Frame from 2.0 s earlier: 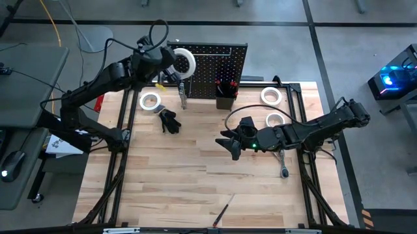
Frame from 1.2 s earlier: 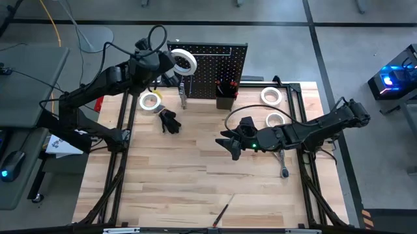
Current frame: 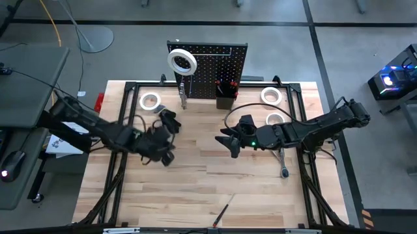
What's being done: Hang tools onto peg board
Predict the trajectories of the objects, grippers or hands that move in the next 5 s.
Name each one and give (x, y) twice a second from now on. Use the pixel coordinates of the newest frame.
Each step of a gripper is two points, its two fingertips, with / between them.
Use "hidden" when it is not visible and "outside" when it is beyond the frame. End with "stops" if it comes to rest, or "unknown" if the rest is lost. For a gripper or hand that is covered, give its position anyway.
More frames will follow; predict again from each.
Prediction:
white tape roll: (150, 101) hidden hidden (150, 101) (149, 104) (146, 111) (144, 113) (146, 113) (164, 115) (184, 115) (196, 111)
black work glove: (168, 120) (168, 120) (168, 120) (168, 120) (169, 122) (170, 127) stops
robot's left gripper: (172, 143)/(174, 145) (167, 128)/(171, 132) (154, 110)/(159, 114) (147, 108)/(152, 112) (148, 107)/(152, 112) (149, 117)/(150, 119) (148, 122)/(149, 124) (148, 120)/(149, 121) (166, 122)/(165, 123) (180, 121)/(178, 121) (187, 114)/(184, 114)
robot's right gripper: (216, 137)/(220, 131) (215, 121)/(220, 118) (213, 117)/(219, 112) (213, 121)/(218, 116) (214, 116)/(219, 111) (214, 116)/(219, 111) (214, 116)/(219, 111) (214, 111)/(220, 107) (211, 113)/(214, 108) (216, 109)/(212, 102) (216, 103)/(210, 100)

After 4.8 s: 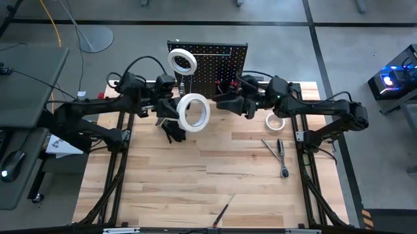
white tape roll: (194, 112) (200, 109) (204, 99) (204, 105) (217, 105) (225, 82) (218, 67) (219, 61) (220, 62) (229, 59) (234, 59)
robot's left gripper: (183, 116)/(181, 117) (190, 113)/(187, 114) (195, 106)/(192, 107) (193, 109)/(191, 110) (195, 108)/(187, 109) (196, 120)/(191, 121) (182, 116)/(178, 119) stops
robot's right gripper: (218, 104)/(213, 100) (220, 100)/(211, 98) (211, 111)/(204, 109) (213, 109)/(207, 107) (221, 108)/(219, 107) (227, 88)/(227, 87) (218, 72)/(219, 72) (220, 65)/(221, 65) (219, 68)/(220, 67) (235, 62)/(236, 61) (235, 64)/(236, 64)

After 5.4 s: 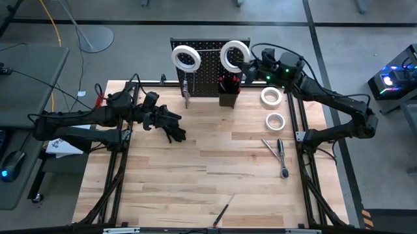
white tape roll: (235, 57) (231, 62) (224, 87) (221, 102) (220, 105) (221, 103) (221, 102) (221, 102) (221, 102) (218, 104) (202, 112)
robot's left gripper: (181, 118)/(178, 121) (182, 118)/(179, 121) (181, 113)/(183, 120) (188, 109)/(190, 112) (189, 102)/(189, 102) (190, 98)/(190, 98) (188, 92)/(188, 92) (189, 88)/(189, 88) (188, 85)/(188, 85) (188, 85)/(188, 85) (188, 99)/(188, 99)
robot's right gripper: (236, 61)/(237, 60) (232, 67)/(233, 66) (224, 94)/(224, 93) (223, 105)/(224, 104) (223, 110)/(224, 108) (223, 107)/(224, 106) (223, 107)/(224, 105) (223, 107)/(224, 105) (223, 107)/(224, 106) (221, 108)/(221, 107) (205, 116)/(205, 115)

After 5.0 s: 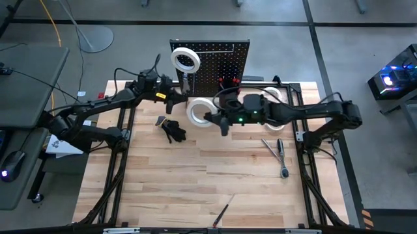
white tape roll: (202, 112) (197, 104) (192, 97) (191, 94) (191, 96) (190, 93) stops
robot's left gripper: (188, 99)/(188, 99) (179, 108)/(179, 108) (178, 107)/(178, 107) (178, 107)/(178, 107) (178, 107)/(178, 107) (178, 107)/(178, 107) (176, 105)/(176, 105) (172, 105)/(172, 105) (180, 100)/(180, 100) (182, 92)/(182, 92) (183, 89)/(183, 89)
robot's right gripper: (205, 116)/(205, 115) (193, 105)/(194, 104) (191, 103)/(192, 102) (193, 98)/(194, 96) (194, 97)/(197, 92) (199, 89)/(202, 84) (201, 82)/(205, 78) (210, 81)/(213, 77) (218, 89)/(218, 88) (217, 90)/(217, 90) (215, 95)/(215, 95)

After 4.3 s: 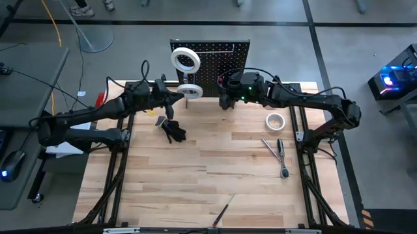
white tape roll: (186, 60) (186, 60) (186, 60) (186, 60) (186, 60) (185, 61) (185, 61) (185, 63) (183, 81) (187, 97) (190, 98)
robot's left gripper: (184, 95)/(184, 95) (182, 90)/(182, 90) (177, 85)/(177, 85) (171, 64)/(173, 67) (172, 65)/(176, 69) (179, 65)/(181, 70) (179, 62)/(181, 68) (181, 67)/(181, 69) (176, 71)/(175, 73) (177, 99)/(177, 101) (186, 101)/(186, 103)
robot's right gripper: (218, 89)/(218, 89) (216, 93)/(216, 93) (214, 97)/(214, 97) (212, 98)/(212, 98) (212, 100)/(212, 100) stops

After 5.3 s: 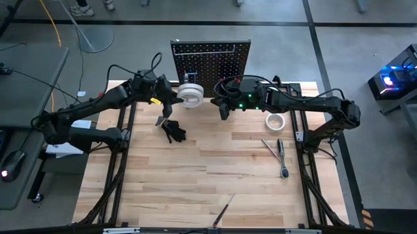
white tape roll: (190, 97) (190, 86) (188, 83) stops
white tape roll: hidden hidden hidden hidden (271, 96) (271, 96) (271, 100) (267, 110) (255, 115) (228, 107) (212, 107)
thin white tape roll: (275, 121) (275, 121) (275, 121) (275, 121) (275, 121) (275, 121) (275, 123) (277, 131) (278, 138) stops
ratchet wrench: (283, 159) (283, 159) (283, 159) (283, 159) (283, 159) (283, 159) (283, 160) (284, 165) (285, 168) stops
robot's left gripper: (182, 97)/(183, 100) (182, 89)/(183, 91) (180, 85)/(182, 90) (172, 89)/(175, 96) (162, 96)/(166, 102) (163, 99)/(166, 104) (166, 101)/(169, 105) (167, 96)/(170, 102) (171, 94)/(173, 101) (194, 89)/(190, 94) (201, 96)/(194, 97)
robot's right gripper: (211, 101)/(211, 101) (211, 101)/(211, 101) (211, 101)/(211, 101) (215, 104)/(215, 104) (240, 121)/(241, 119) (263, 105)/(271, 100) (262, 109)/(268, 104) (266, 122)/(267, 120) (250, 124)/(251, 123) (234, 103)/(232, 102) (216, 113)/(213, 112)

